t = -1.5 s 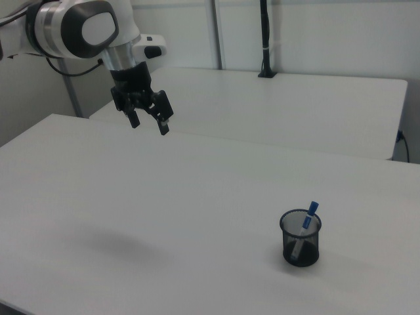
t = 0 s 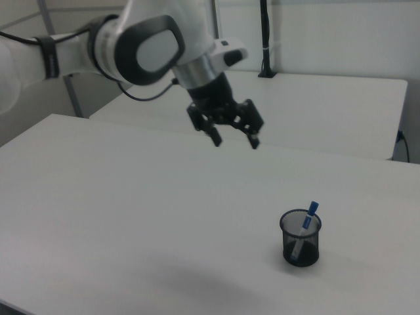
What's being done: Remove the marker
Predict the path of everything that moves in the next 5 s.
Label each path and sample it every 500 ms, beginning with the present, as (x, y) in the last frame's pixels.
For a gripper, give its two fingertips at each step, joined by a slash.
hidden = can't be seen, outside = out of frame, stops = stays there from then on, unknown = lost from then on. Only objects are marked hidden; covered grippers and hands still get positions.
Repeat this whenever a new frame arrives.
blue and white marker: (304, 231) (304, 231) (304, 231) (302, 228) (294, 222) (247, 205) (200, 188) (168, 184) (158, 199) (150, 211) (151, 215)
gripper: (256, 145)/(222, 143) (310, 194)/(279, 186) (319, 204)/(294, 192) (317, 206)/(306, 200) (318, 199)/(313, 197) (323, 162)/(317, 160) (238, 137)/(232, 135) (175, 174)/(170, 173) (166, 191)/(161, 189) (167, 193)/(162, 190) (175, 190)/(154, 181)

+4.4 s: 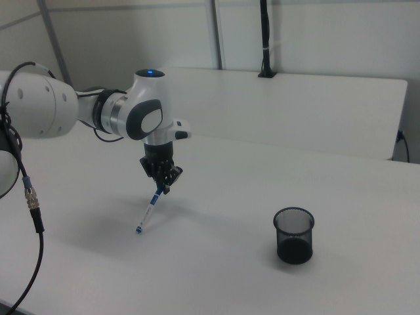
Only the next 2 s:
gripper: (167, 193)/(162, 190) (174, 192)/(156, 184) (173, 167)/(150, 157) (152, 130)/(129, 120) (160, 127)/(136, 119)

